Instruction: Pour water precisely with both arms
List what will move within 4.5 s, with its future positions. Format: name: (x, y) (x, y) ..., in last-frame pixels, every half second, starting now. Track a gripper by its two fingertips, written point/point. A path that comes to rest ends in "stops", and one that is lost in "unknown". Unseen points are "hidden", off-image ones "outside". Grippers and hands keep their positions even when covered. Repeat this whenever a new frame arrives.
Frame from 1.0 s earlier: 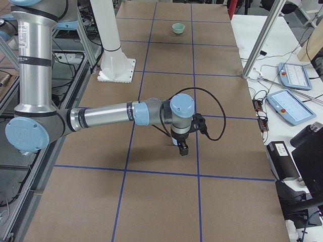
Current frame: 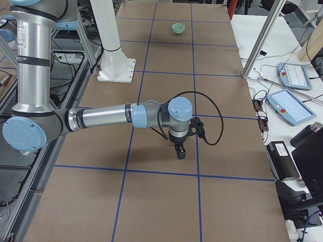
robot's right gripper: (174, 140)/(179, 156) (172, 143)/(176, 159) (170, 148)/(173, 165) (169, 150)/(173, 167) stops

